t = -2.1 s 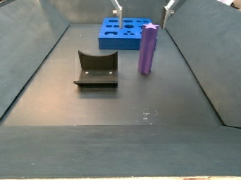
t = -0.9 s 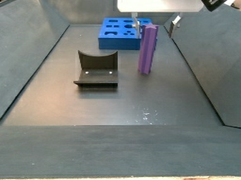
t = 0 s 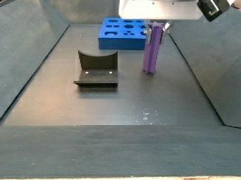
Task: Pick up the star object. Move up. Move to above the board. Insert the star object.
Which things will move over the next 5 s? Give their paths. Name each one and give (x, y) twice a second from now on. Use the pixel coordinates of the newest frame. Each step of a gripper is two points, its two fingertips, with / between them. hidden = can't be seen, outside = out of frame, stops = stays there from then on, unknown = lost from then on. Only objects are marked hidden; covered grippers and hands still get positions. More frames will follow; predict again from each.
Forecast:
purple star peg: (153, 48) (152, 49) (154, 42) (157, 28) (160, 14) (163, 1) hidden hidden hidden hidden hidden
gripper: (148, 43)/(161, 42) (147, 44)/(160, 44) (149, 37)/(162, 37) (151, 22)/(165, 22) outside outside outside outside outside outside outside

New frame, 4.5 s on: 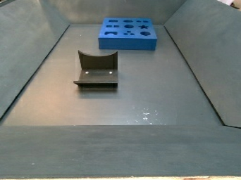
purple star peg: hidden hidden (140, 0) (140, 0) (141, 0) (143, 0) (145, 2) (146, 6) (147, 9) (146, 11) (147, 13)
gripper: outside outside outside outside outside outside outside outside (143, 0)/(153, 1) (142, 1)/(152, 2) (144, 6)/(153, 7)

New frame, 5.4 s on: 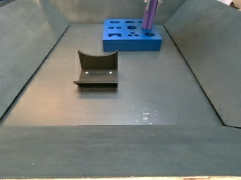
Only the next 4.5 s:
purple star peg: (150, 13) (149, 15) (151, 14) (150, 14) (150, 13) (150, 13) (150, 13) (150, 12) (153, 20) (155, 20)
gripper: (147, 10)/(156, 10) (145, 11)/(154, 12) (147, 11)/(156, 12) (147, 10)/(156, 11) (146, 9)/(155, 11) (146, 9)/(155, 11) (146, 8)/(155, 10) (146, 8)/(154, 9) (149, 15)/(158, 17) (151, 17)/(160, 19)

